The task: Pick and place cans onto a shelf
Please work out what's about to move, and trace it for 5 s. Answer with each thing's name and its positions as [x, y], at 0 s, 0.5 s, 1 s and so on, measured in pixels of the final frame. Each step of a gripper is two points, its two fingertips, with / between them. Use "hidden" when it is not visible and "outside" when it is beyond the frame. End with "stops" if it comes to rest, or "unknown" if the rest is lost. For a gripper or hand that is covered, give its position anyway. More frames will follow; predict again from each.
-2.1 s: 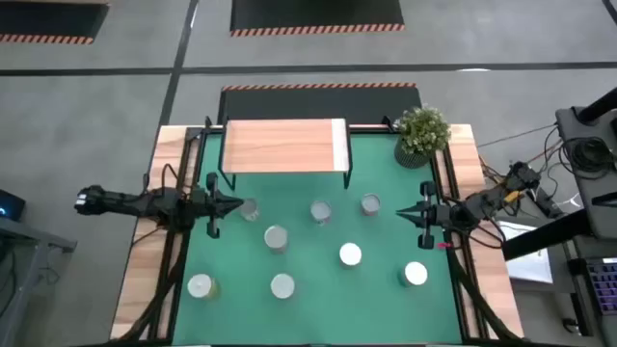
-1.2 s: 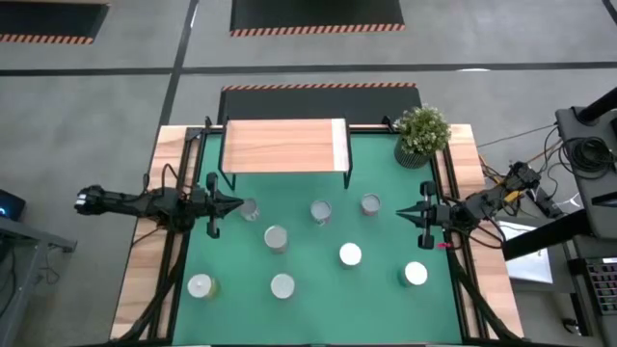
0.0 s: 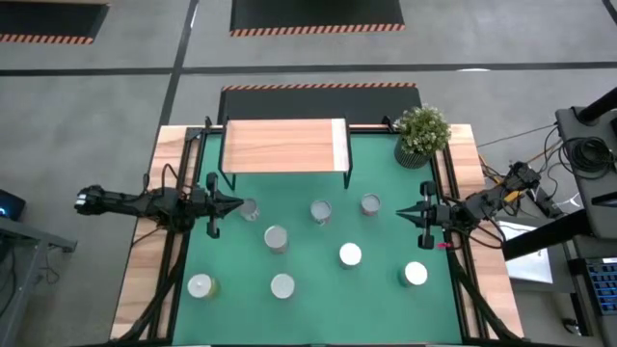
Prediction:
robot's left gripper: [244, 202]/[244, 202] [244, 202]/[244, 202] [244, 202]/[244, 202] [244, 202]/[244, 202] [244, 202]/[244, 202] [242, 200]/[242, 200] [228, 187]/[228, 187] [226, 183]/[226, 183] [244, 185]/[244, 185] [260, 197]/[260, 197] [279, 225]/[279, 225]
robot's right gripper: [393, 217]/[393, 216] [393, 217]/[393, 216] [393, 217]/[393, 216] [393, 217]/[393, 216] [393, 217]/[393, 216] [393, 218]/[393, 217] [403, 200]/[403, 200] [414, 177]/[414, 177] [415, 168]/[415, 167] [406, 166]/[406, 165] [405, 166]/[405, 166]

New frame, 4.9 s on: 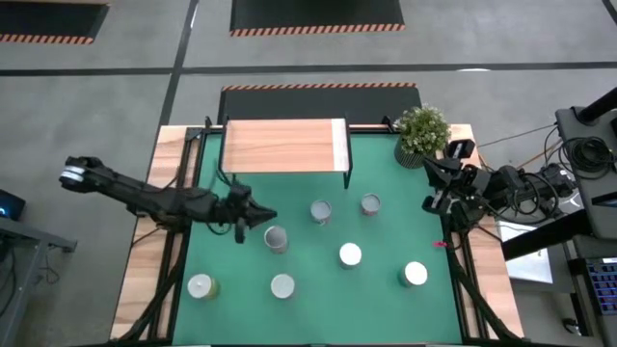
robot's left gripper: [278, 217]/[278, 217] [276, 235]/[276, 236] [273, 233]/[282, 245] [269, 225]/[283, 242] [269, 225]/[282, 241] [266, 225]/[281, 243] [269, 225]/[284, 243] [272, 227]/[287, 245] stops

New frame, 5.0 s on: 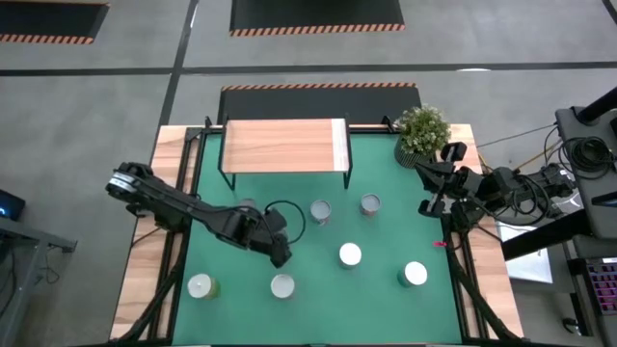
can with pale label: [278, 238] hidden hidden [259, 140] stops
robot's left gripper: [274, 230]/[286, 246] [276, 184]/[288, 204] [259, 126]/[274, 140] [252, 125]/[266, 136] [250, 123]/[266, 135] [249, 123]/[267, 136] [244, 124]/[263, 137] [249, 111]/[264, 126] [259, 132]/[261, 134] [259, 121]/[259, 122] [256, 127]/[256, 127]

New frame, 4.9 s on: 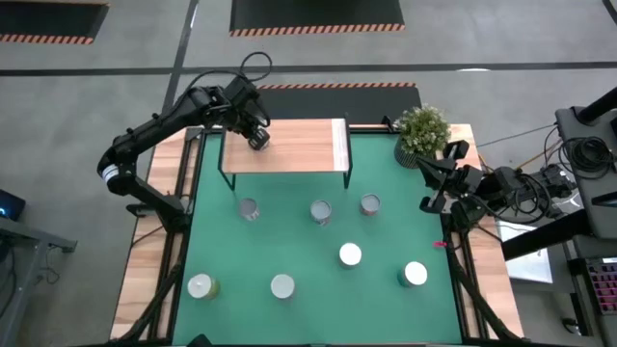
can with pale label: [258, 137] [255, 133] [251, 130] [248, 128] [245, 127] [243, 125] stops
robot's left gripper: [256, 127]/[256, 127] [252, 125]/[252, 125] [246, 121]/[246, 121] [243, 118]/[243, 118] [243, 117]/[243, 117] [241, 117]/[241, 117] [239, 117]/[239, 117] [259, 127]/[259, 127] [276, 215]/[276, 215] [276, 241]/[276, 241] [286, 260]/[286, 260]

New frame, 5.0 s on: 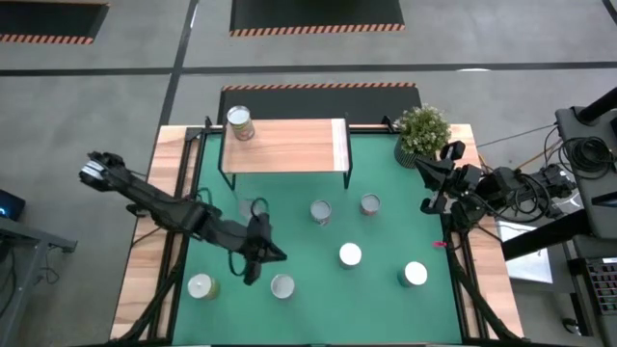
can with red-orange label: [282, 286] [282, 286] [282, 286] [282, 286] [282, 286] [282, 286] [281, 267] [274, 216] [257, 171] [248, 153] [248, 153]
robot's left gripper: [286, 260]/[286, 260] [284, 282]/[284, 282] [283, 282]/[283, 291] [286, 269]/[289, 297] [283, 271]/[285, 298] [281, 276]/[282, 298] [278, 255]/[278, 278] [270, 194]/[272, 216] [245, 145]/[254, 164] [240, 145]/[250, 160] [238, 140]/[250, 158]

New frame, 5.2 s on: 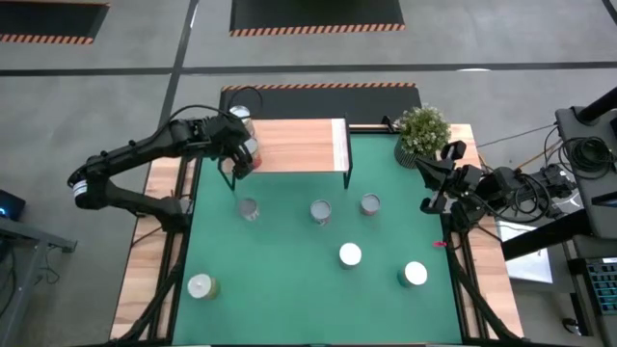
robot's left gripper: [238, 140]/[250, 158] [242, 130]/[254, 145] [246, 145]/[247, 146] [241, 152]/[241, 152] [241, 147]/[241, 147] [285, 198]/[285, 198] [268, 204]/[268, 204] [248, 172]/[248, 172] [243, 167]/[243, 167] [243, 167]/[243, 167] [241, 161]/[241, 161]
robot's right gripper: [400, 167]/[400, 167] [400, 167]/[400, 167] [400, 167]/[400, 167] [400, 167]/[400, 167] [400, 167]/[400, 167] [397, 169]/[397, 169] [391, 173]/[391, 173] [374, 170]/[374, 169] [344, 160]/[344, 160] [311, 152]/[311, 152] [302, 144]/[302, 144]

